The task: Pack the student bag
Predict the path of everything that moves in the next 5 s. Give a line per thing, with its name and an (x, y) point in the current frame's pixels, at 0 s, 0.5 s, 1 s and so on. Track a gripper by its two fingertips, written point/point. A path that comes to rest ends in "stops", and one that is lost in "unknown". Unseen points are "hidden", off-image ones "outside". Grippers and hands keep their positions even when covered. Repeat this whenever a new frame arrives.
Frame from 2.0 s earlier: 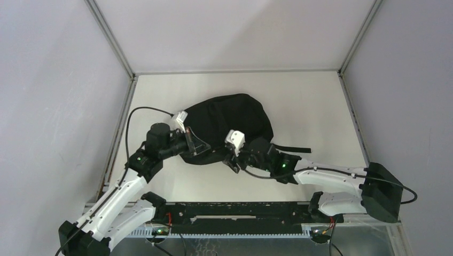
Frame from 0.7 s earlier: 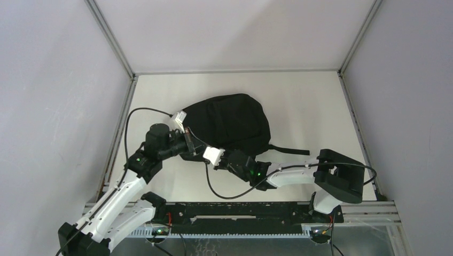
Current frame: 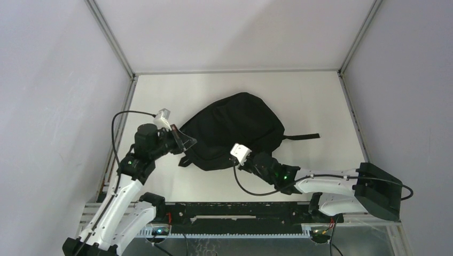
robot's left gripper: (196, 140)/(196, 140) (185, 156)/(198, 150) (197, 153)/(202, 149) (200, 146)/(200, 146) (206, 132)/(206, 132) (197, 133)/(207, 129) (195, 135)/(208, 133) (181, 135)/(196, 132) (223, 148)/(236, 152) (234, 152)/(244, 156) (238, 155)/(238, 155)
robot's right gripper: (239, 153)/(239, 153) (240, 154)/(240, 154) (240, 155)/(240, 155) (241, 155)/(241, 155) (240, 158)/(240, 158) (240, 162)/(243, 157) (241, 164)/(246, 157) (254, 146)/(263, 141) (262, 142)/(271, 142) (271, 140)/(279, 142) (269, 141)/(278, 143)

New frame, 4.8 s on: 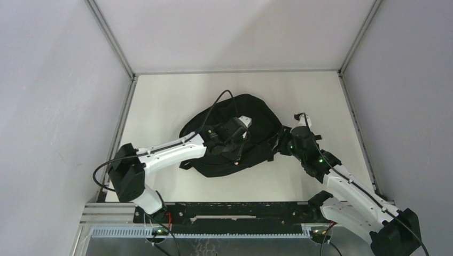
black backpack: (233, 136) (233, 135) (233, 135) (233, 135) (235, 133) (244, 131) stops
robot's left gripper: (237, 154)/(240, 156) (236, 150)/(236, 150) (237, 150)/(237, 150) (234, 157)/(234, 157) (234, 153)/(234, 153) (211, 148)/(211, 148) (197, 154)/(213, 155) (208, 159)/(221, 156) (213, 145)/(213, 145) (215, 129)/(215, 129) (218, 130)/(218, 130)
robot's right gripper: (270, 141)/(279, 142) (260, 144)/(267, 149) (245, 158)/(251, 165) (241, 151)/(249, 163) (247, 153)/(247, 153) (267, 143)/(267, 143) (268, 141)/(278, 149) (269, 140)/(281, 141) (252, 151)/(263, 146) (230, 167)/(239, 158) (223, 153)/(235, 146)

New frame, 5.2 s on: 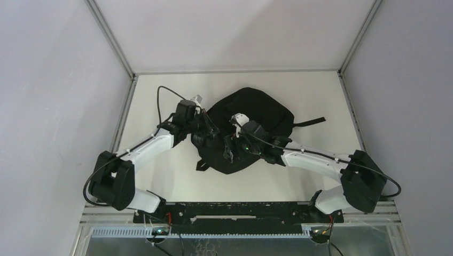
robot's left gripper: (219, 130)/(219, 130) (219, 131)/(219, 131) (219, 134)/(219, 134) (205, 132)/(210, 131) (211, 143)/(222, 144) (251, 142)/(263, 145) (253, 148)/(262, 151) (255, 150)/(262, 152) (256, 152)/(258, 153) (246, 148)/(246, 148) (240, 154)/(240, 154)
robot's right gripper: (226, 154)/(238, 147) (223, 166)/(232, 160) (223, 178)/(228, 170) (240, 142)/(252, 137) (266, 136)/(275, 139) (291, 134)/(301, 140) (287, 138)/(297, 144) (286, 138)/(295, 144) (286, 138)/(295, 145) (283, 138)/(292, 144) (265, 145)/(273, 152)

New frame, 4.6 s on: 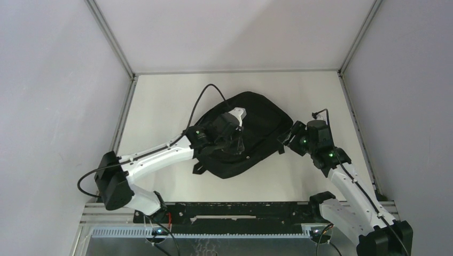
black backpack: (243, 134) (242, 134) (244, 134) (255, 130) stops
robot's left gripper: (243, 148)/(243, 148) (240, 154)/(240, 154) (236, 155)/(236, 155) (210, 152)/(210, 152) (213, 154)/(213, 154) (221, 155)/(228, 157) (225, 148)/(235, 149) (231, 150)/(239, 152) (236, 150)/(237, 151) (229, 148)/(235, 149) (227, 156)/(236, 158)
robot's right gripper: (278, 138)/(287, 144) (261, 148)/(269, 156) (258, 154)/(258, 154) (279, 148)/(279, 148) (279, 140)/(291, 151) (267, 151)/(280, 159) stops

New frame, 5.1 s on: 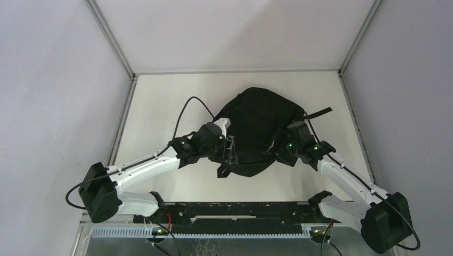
robot's left gripper: (226, 157)/(237, 159) (227, 160)/(238, 162) (225, 149)/(236, 150) (225, 155)/(234, 155) (232, 168)/(239, 168) (242, 169)/(247, 168) (242, 179)/(247, 178) (242, 161)/(250, 162) (238, 166)/(246, 167) (243, 174)/(249, 175) (243, 178)/(246, 178)
robot's right gripper: (264, 151)/(277, 160) (263, 151)/(276, 159) (244, 147)/(258, 149) (236, 156)/(250, 157) (239, 157)/(253, 159) (242, 155)/(256, 158) (247, 153)/(261, 157) (248, 152)/(262, 157) (252, 152)/(265, 157) stops

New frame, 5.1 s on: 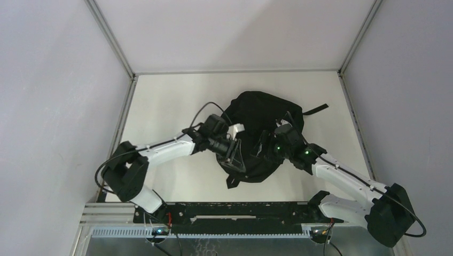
robot's left gripper: (242, 170)/(245, 170) (233, 166)/(237, 166) (232, 170)/(236, 169) (233, 170)/(236, 169) (234, 170)/(236, 170) (234, 172)/(237, 171) (239, 171)/(242, 170) (240, 170)/(245, 168) (236, 168)/(242, 167) (242, 171)/(244, 170) (242, 169)/(242, 169)
robot's right gripper: (251, 153)/(264, 157) (240, 166)/(245, 165) (238, 176)/(243, 174) (239, 176)/(239, 176) (242, 172)/(242, 172) (245, 173)/(245, 173) (245, 173)/(245, 173) (245, 171)/(245, 171) (245, 171)/(245, 171) (245, 171)/(245, 171) (246, 166)/(254, 165)

